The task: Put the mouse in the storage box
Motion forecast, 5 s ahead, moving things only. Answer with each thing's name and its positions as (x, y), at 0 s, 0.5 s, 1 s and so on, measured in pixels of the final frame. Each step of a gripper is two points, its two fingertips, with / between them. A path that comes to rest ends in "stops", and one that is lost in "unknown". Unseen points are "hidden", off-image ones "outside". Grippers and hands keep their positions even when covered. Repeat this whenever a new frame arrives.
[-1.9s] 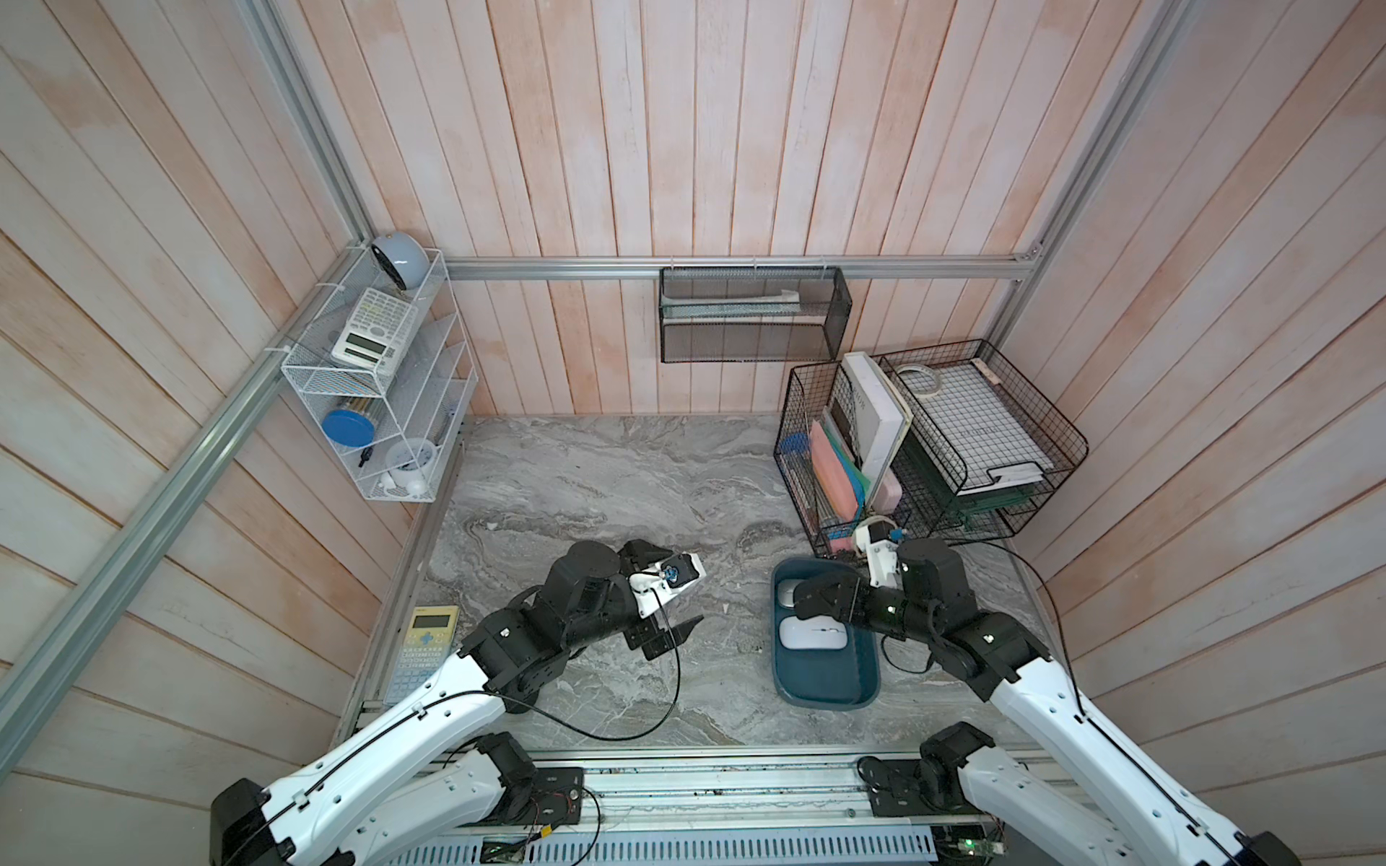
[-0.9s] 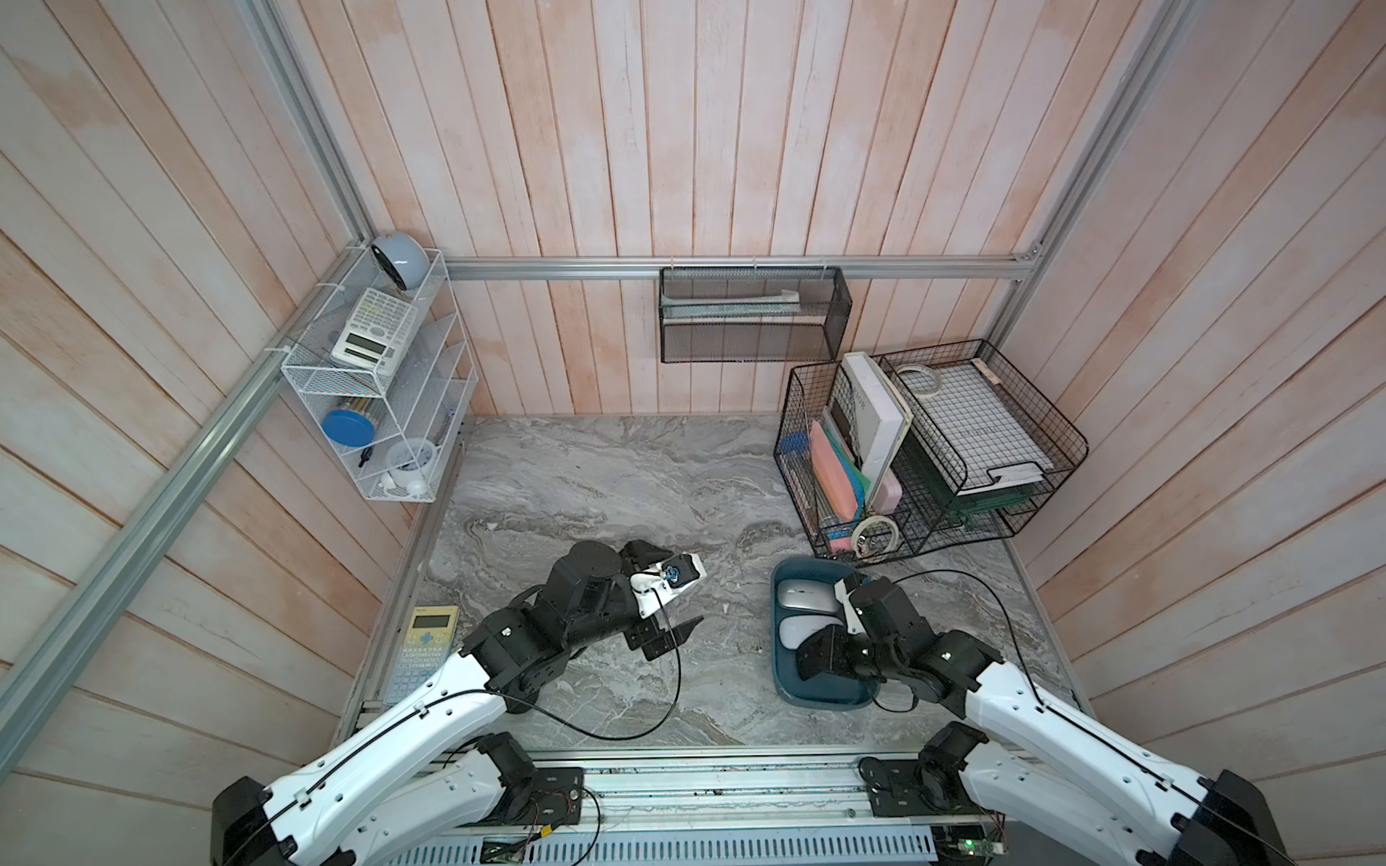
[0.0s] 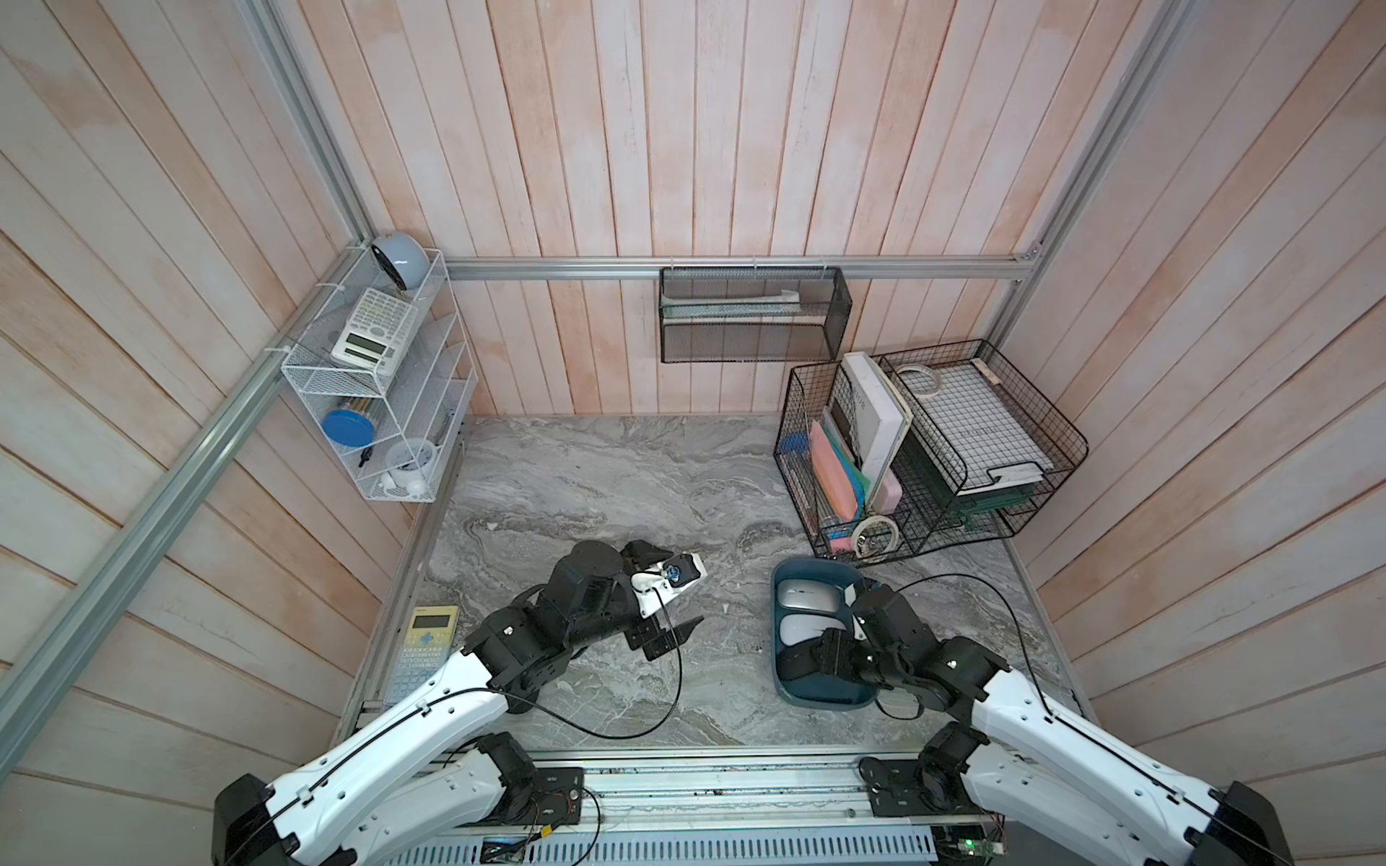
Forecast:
silver mouse: hidden hidden (613, 578) (613, 578) (613, 578) (613, 578) (618, 580) (619, 580) (623, 571) (642, 488) (665, 540)
robot's left gripper: (672, 556)/(700, 618) (656, 549)/(693, 603) (594, 495)/(654, 518) (569, 572)/(621, 561) (586, 577)/(634, 565) (593, 581)/(638, 571) (595, 591)/(638, 587) (599, 583)/(633, 579) (601, 579)/(633, 576) (623, 492)/(659, 490) (653, 544)/(682, 559)
robot's right gripper: (811, 650)/(840, 657) (823, 647)/(855, 653) (833, 601)/(865, 602) (854, 585)/(890, 582) (863, 585)/(900, 583) (863, 586)/(899, 584) (862, 588)/(898, 586) (862, 588)/(898, 586) (861, 588)/(897, 586) (855, 589)/(891, 586) (848, 590)/(883, 586)

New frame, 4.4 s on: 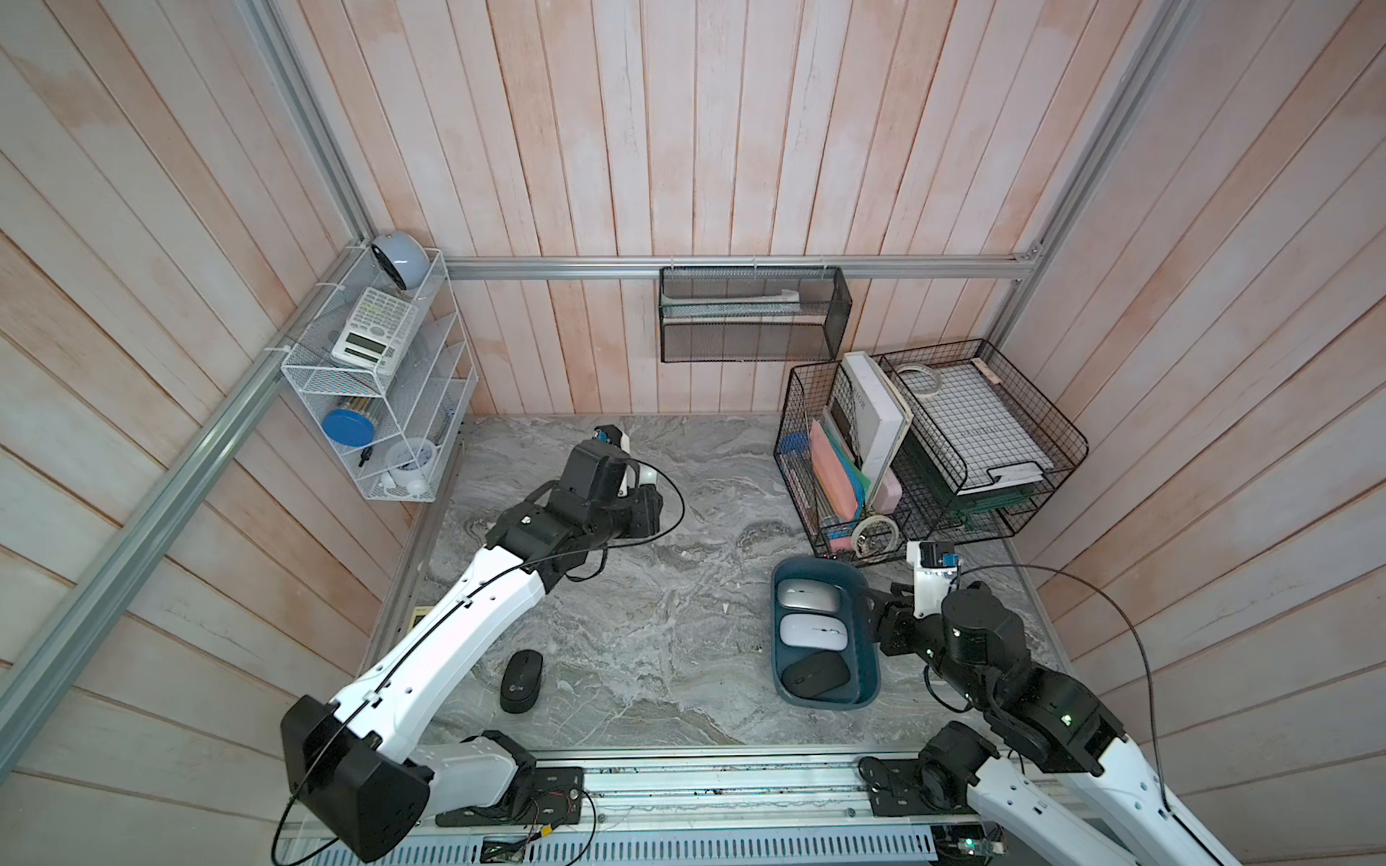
silver mouse: (639, 481) (662, 533) (672, 546) (678, 556) (683, 567) (684, 572) (684, 572) (716, 560) (765, 569) (815, 592) (806, 585)
robot's left gripper: (623, 504)/(659, 502) (648, 530)/(678, 543) (659, 544)/(686, 563) (667, 556)/(690, 579) (675, 567)/(695, 595) (675, 567)/(695, 596) (671, 560)/(699, 601) (662, 552)/(697, 599) (639, 536)/(682, 579) stops
robot's right gripper: (856, 589)/(892, 587) (850, 589)/(885, 586) (815, 583)/(846, 581) (731, 538)/(753, 543) (684, 556)/(704, 560) (666, 567)/(681, 570) (669, 566)/(680, 569) (685, 558)/(696, 560) (789, 543)/(800, 547) (813, 575)/(824, 580) (797, 569)/(808, 575)

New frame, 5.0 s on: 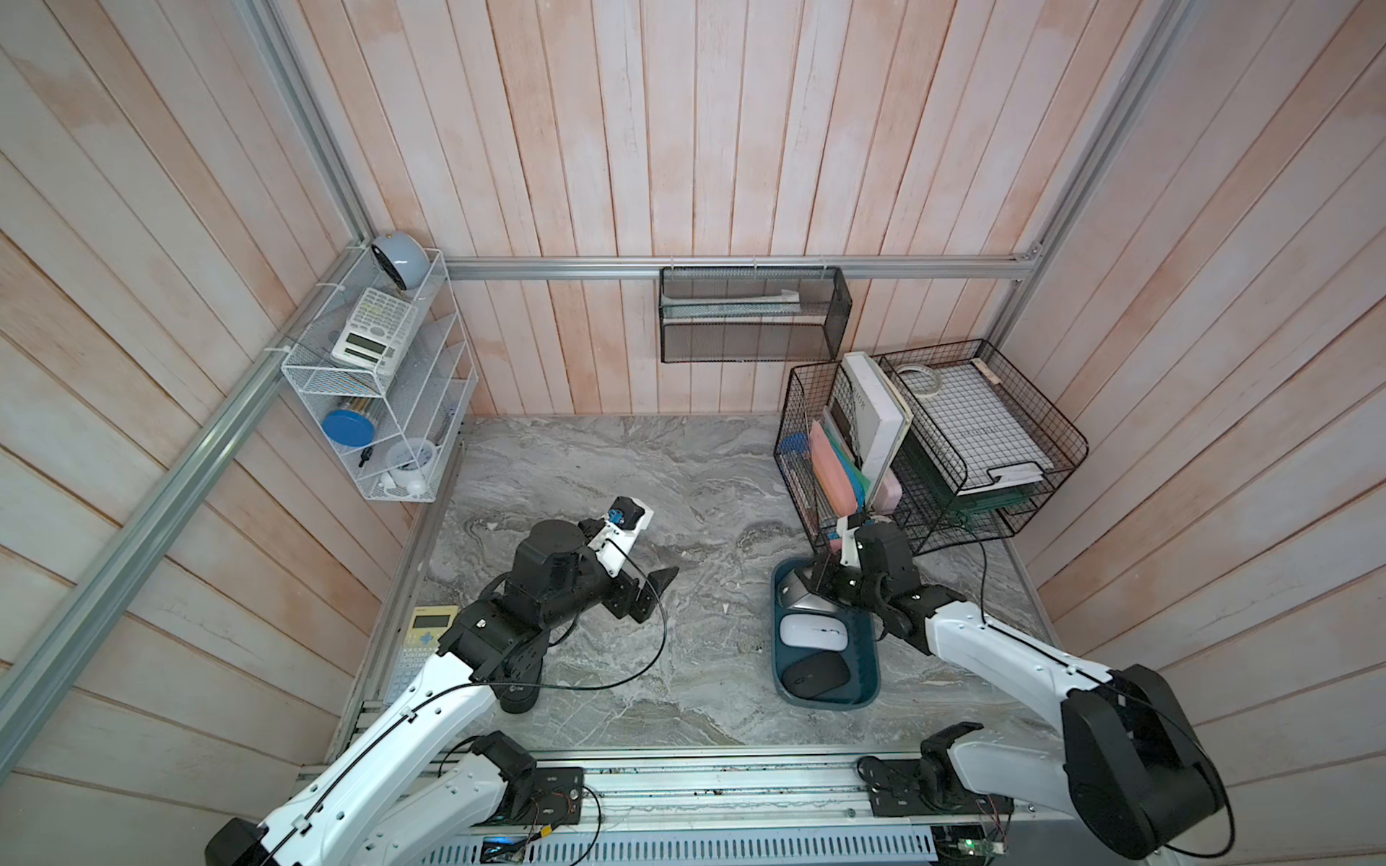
black mouse: (520, 680) (520, 680) (520, 680) (520, 680) (520, 680) (520, 680) (520, 680) (520, 682) (538, 680) (566, 675) (580, 673)
robot's left gripper: (629, 531)/(675, 570) (629, 531)/(675, 570) (629, 531)/(675, 570) (629, 531)/(675, 571) (627, 532)/(674, 570) (568, 508)/(629, 521) (511, 598)/(568, 572) (489, 668)/(534, 623) (505, 676)/(547, 631) (545, 666)/(587, 632) (557, 675)/(598, 651)
robot's right gripper: (796, 569)/(807, 575) (791, 571)/(802, 577) (797, 565)/(819, 575) (823, 560)/(850, 571) (830, 552)/(857, 562) (843, 550)/(871, 556) stops

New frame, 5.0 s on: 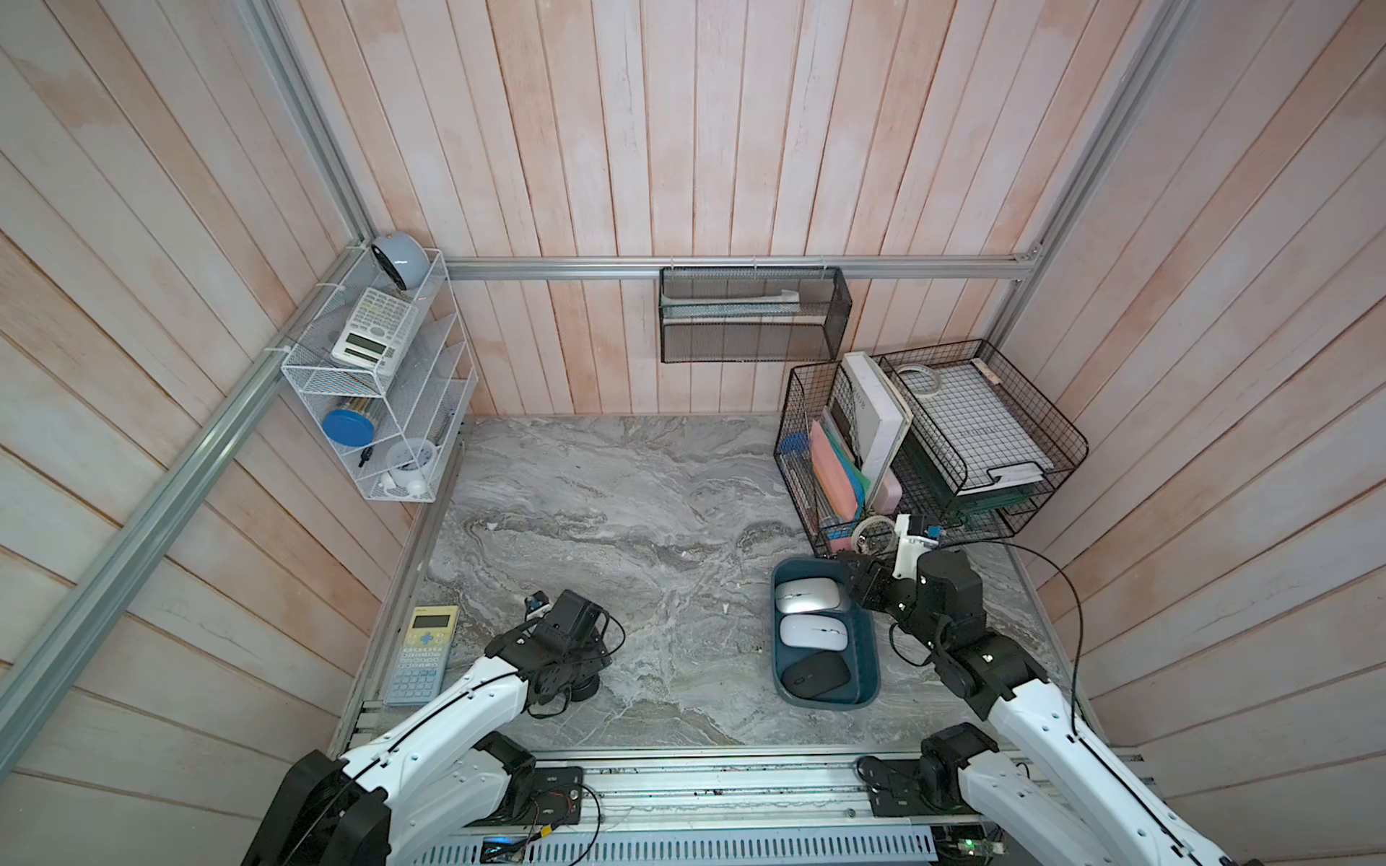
black mouse: (580, 673) (583, 671) (606, 637) (659, 551) (695, 588) (695, 599) stops
robot's left gripper: (557, 675)/(598, 651) (561, 678)/(595, 662) (585, 638)/(620, 625) (641, 522)/(677, 528) (689, 572)/(714, 599) (688, 584)/(705, 622) (688, 583)/(705, 621) (688, 582)/(705, 621) (688, 582)/(705, 621) (687, 582)/(704, 623) (680, 567)/(709, 627)
robot's right gripper: (842, 555)/(869, 562) (842, 555)/(868, 562) (840, 556)/(867, 563) (839, 557)/(866, 564) (835, 561)/(862, 568) (814, 546)/(830, 549) (732, 581)/(750, 579) (702, 585)/(720, 583) (676, 601)/(689, 599) stops

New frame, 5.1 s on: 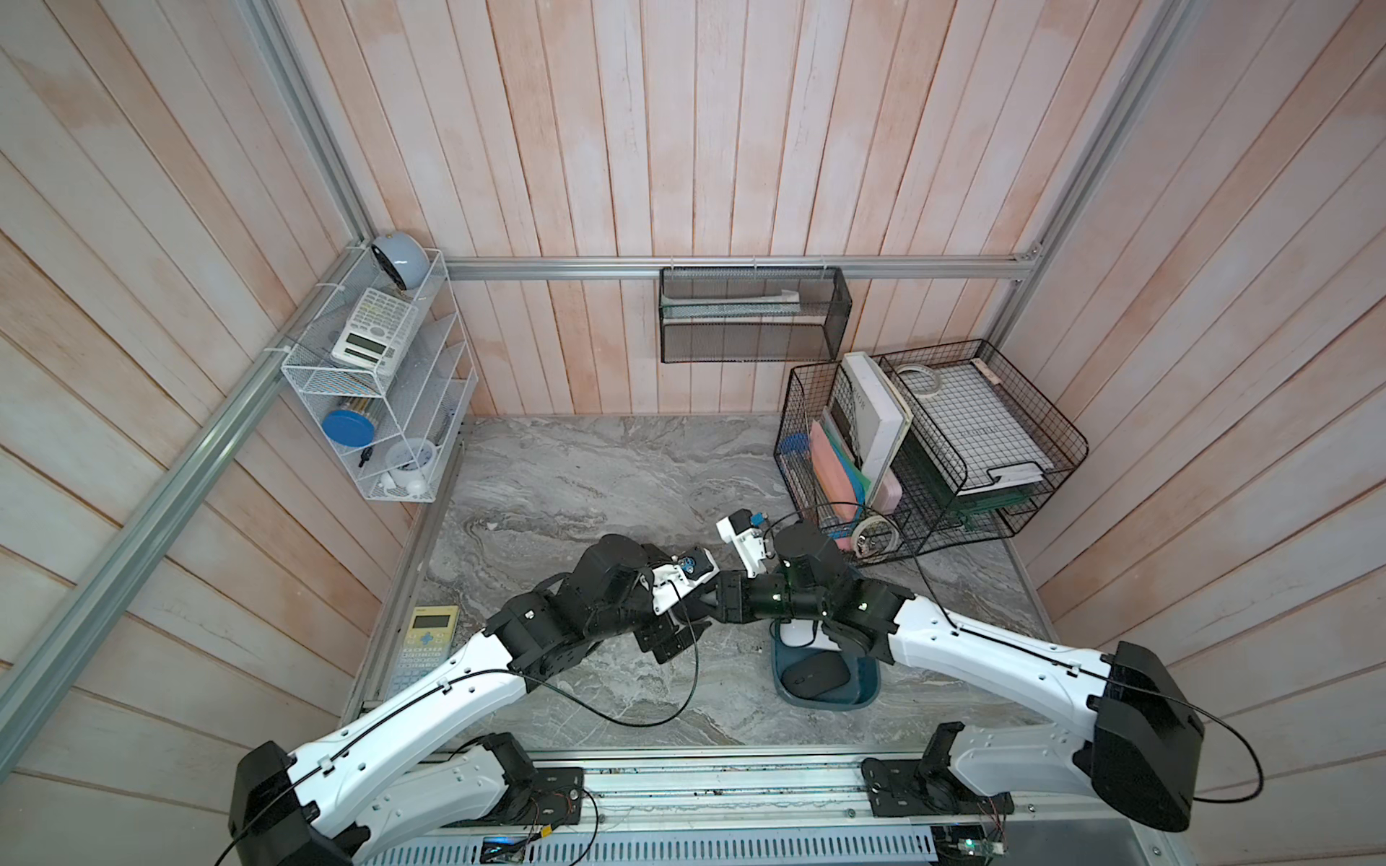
black mouse: (706, 595) (808, 543) (832, 576) (816, 607) (809, 617) (806, 624) stops
robot's left gripper: (678, 566)/(707, 624) (673, 562)/(704, 619) (673, 562)/(704, 620) (673, 562)/(704, 619) (673, 562)/(703, 619) (672, 562)/(703, 619) (672, 562)/(703, 619) (667, 559)/(700, 615) (569, 521)/(633, 539) (482, 566)/(545, 556) (473, 550)/(528, 535)
robot's right gripper: (684, 596)/(695, 594) (791, 538)/(802, 543) (818, 569)/(829, 576) (795, 603)/(808, 609) (787, 615)/(801, 620) (786, 616)/(806, 622) (809, 606)/(838, 612) (837, 581)/(869, 586) (884, 535)/(924, 542) (903, 551)/(945, 561) (896, 544)/(942, 554)

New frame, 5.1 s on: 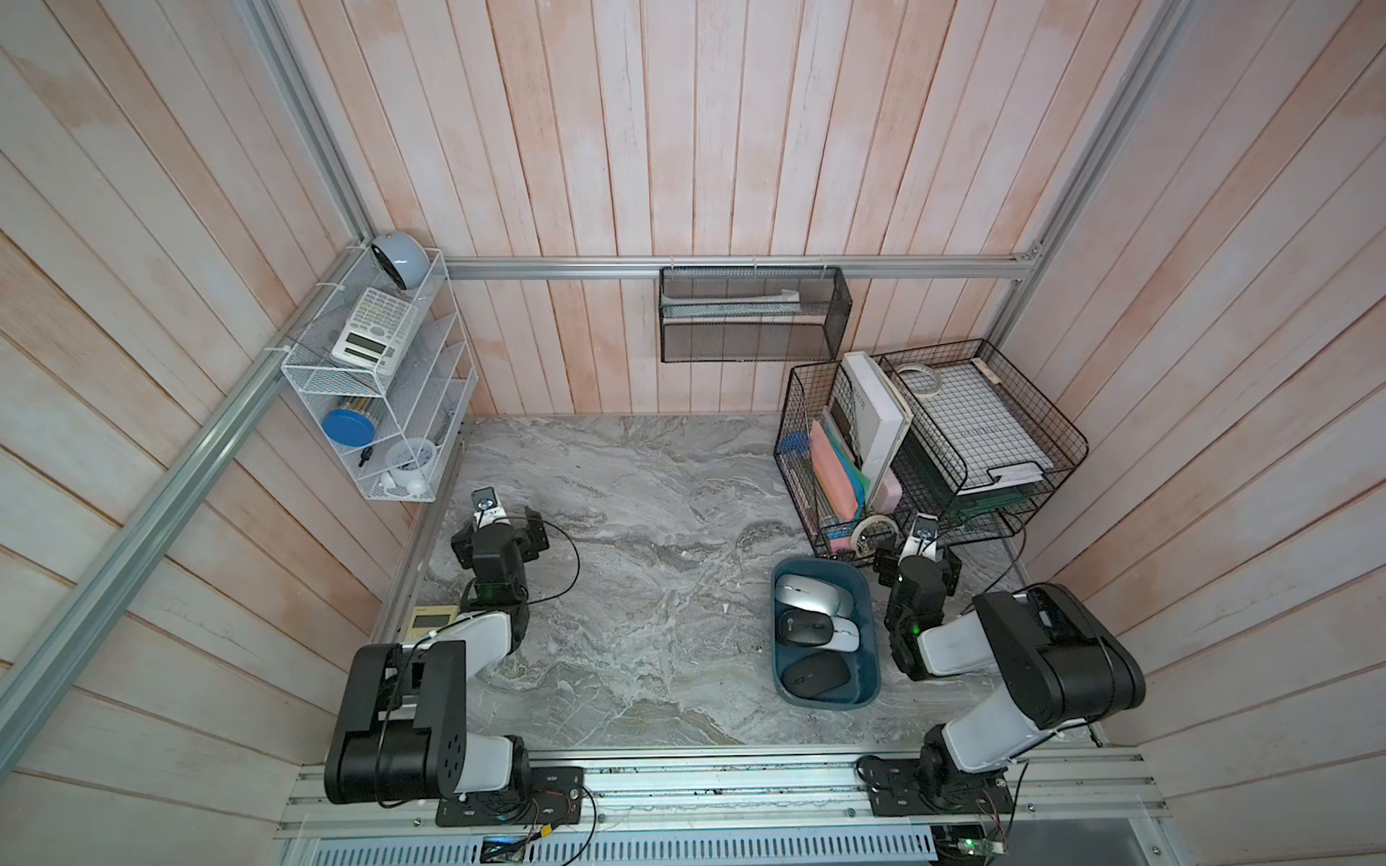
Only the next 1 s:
robot's left gripper: (473, 526)/(527, 511) (499, 534)/(551, 525) (498, 530)/(550, 521)

